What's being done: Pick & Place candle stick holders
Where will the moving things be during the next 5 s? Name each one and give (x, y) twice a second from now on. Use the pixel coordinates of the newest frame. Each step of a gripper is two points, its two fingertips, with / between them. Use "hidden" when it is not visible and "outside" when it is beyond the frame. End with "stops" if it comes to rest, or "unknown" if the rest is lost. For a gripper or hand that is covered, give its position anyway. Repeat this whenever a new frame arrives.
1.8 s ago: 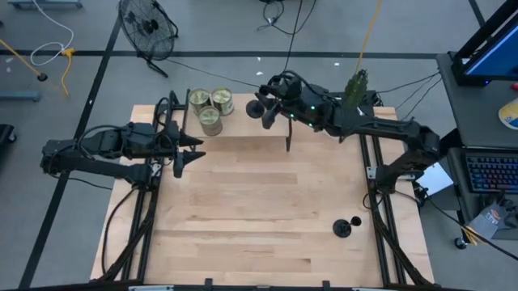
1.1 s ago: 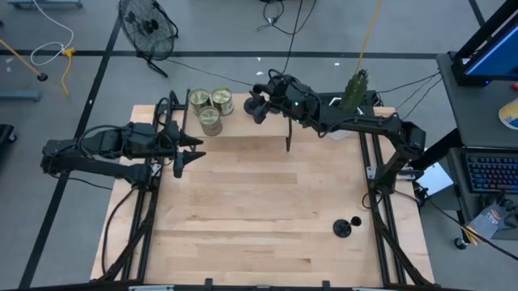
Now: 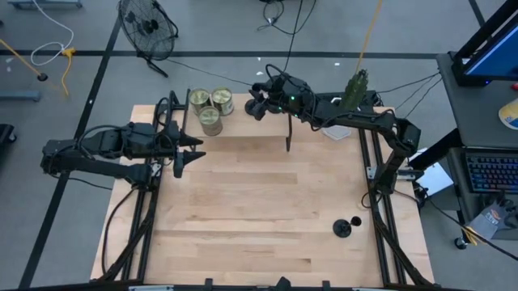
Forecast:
robot's right gripper: (250, 89)/(255, 84) (251, 88)/(256, 83) (252, 88)/(257, 83) (253, 89)/(257, 84) (253, 88)/(259, 82) (252, 89)/(259, 81) (254, 94)/(262, 86) (275, 145)/(278, 134) (328, 191)/(329, 181) (363, 207)/(366, 198) (361, 222)/(365, 214)

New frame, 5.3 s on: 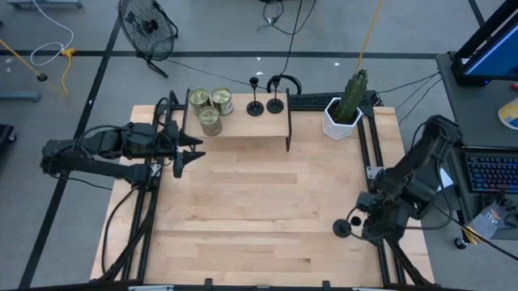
robot's right gripper: (364, 232)/(368, 224) (363, 239)/(367, 233) (358, 240)/(362, 233) (369, 250)/(373, 247) (362, 232)/(364, 232) (364, 227)/(364, 225) (366, 220)/(371, 215) (358, 222)/(365, 217) stops

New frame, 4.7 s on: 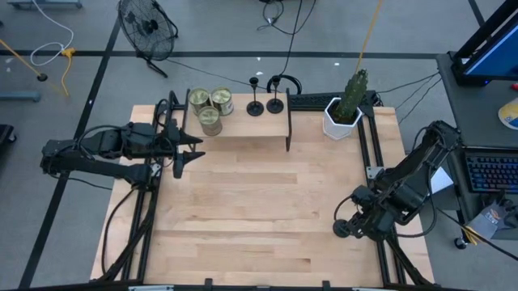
black candlestick holder: (346, 227) (346, 227) (346, 227) (346, 227) (343, 224) (326, 200) (304, 166) (284, 134) (276, 115) (275, 118) (272, 121)
robot's left gripper: (204, 141)/(206, 153) (204, 141)/(206, 153) (204, 141)/(206, 153) (204, 141)/(206, 153) (204, 141)/(206, 153) (205, 140)/(207, 152) (205, 140)/(207, 152) (205, 140)/(207, 152) (205, 140)/(207, 151) (208, 128)/(209, 139) (242, 123)/(247, 134)
robot's right gripper: (357, 222)/(364, 217) (357, 222)/(364, 216) (357, 222)/(364, 217) (355, 223)/(362, 218) (356, 221)/(358, 220) (336, 204)/(336, 204) (318, 169)/(318, 169) (297, 128)/(297, 127) (288, 109)/(289, 109) stops

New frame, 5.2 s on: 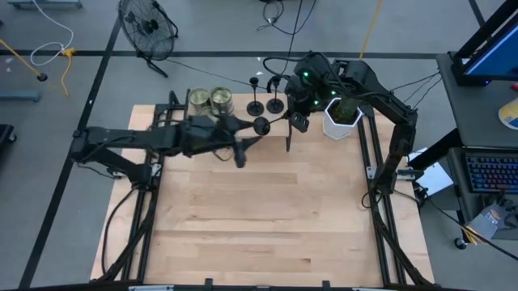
black candlestick holder: (271, 123) (263, 131) (258, 141) (253, 154) (251, 155) (250, 155) (258, 145) (266, 135) (274, 124) (275, 117) (272, 111)
robot's left gripper: (256, 124)/(261, 136) (272, 128)/(277, 140) (274, 129)/(278, 142) (273, 133)/(277, 146) (274, 146)/(274, 147) (273, 148)/(273, 149) (270, 143)/(271, 144) (280, 117)/(281, 118) (287, 105)/(287, 106) (283, 98)/(283, 98) (277, 90)/(278, 90)
robot's right gripper: (286, 115)/(286, 114) (280, 123)/(280, 123) (273, 134)/(274, 133) (268, 144)/(268, 143) (267, 147)/(267, 147) (267, 149)/(267, 146) (277, 142)/(278, 136) (298, 128)/(297, 122) (305, 144)/(304, 137) (319, 144)/(317, 138) (319, 150)/(318, 143)

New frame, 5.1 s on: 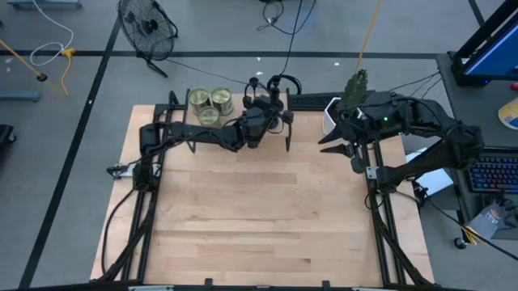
robot's left gripper: (278, 91)/(279, 91) (276, 89)/(277, 89) (276, 89)/(277, 90) (273, 90)/(278, 92) (269, 89)/(278, 92) (263, 93)/(276, 96) (257, 100)/(271, 103) (246, 106)/(262, 111) (212, 115)/(228, 123) (213, 136)/(223, 148) (223, 160)/(230, 171)
robot's right gripper: (319, 150)/(318, 144) (319, 150)/(317, 143) (318, 149)/(317, 143) (318, 149)/(317, 143) (318, 149)/(317, 143) (318, 149)/(317, 143) (318, 150)/(317, 143) (319, 150)/(317, 143) (318, 148)/(317, 141) (307, 162)/(305, 157) (310, 169)/(309, 163)

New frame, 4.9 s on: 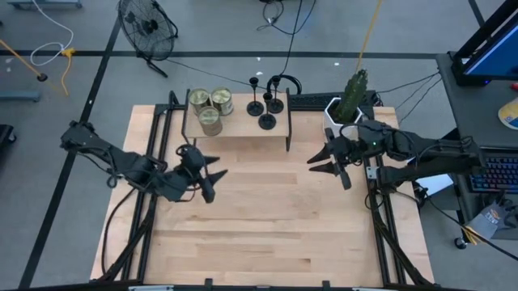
robot's left gripper: (220, 156)/(228, 168) (225, 143)/(230, 154) (195, 138)/(199, 148) (194, 148)/(196, 157) (197, 151)/(198, 160) (204, 160)/(204, 171) stops
robot's right gripper: (309, 167)/(307, 162) (317, 171)/(315, 166) (333, 168)/(331, 163) (336, 171)/(334, 166) (345, 173)/(343, 168) (334, 179)/(332, 175) (324, 176)/(323, 172) stops

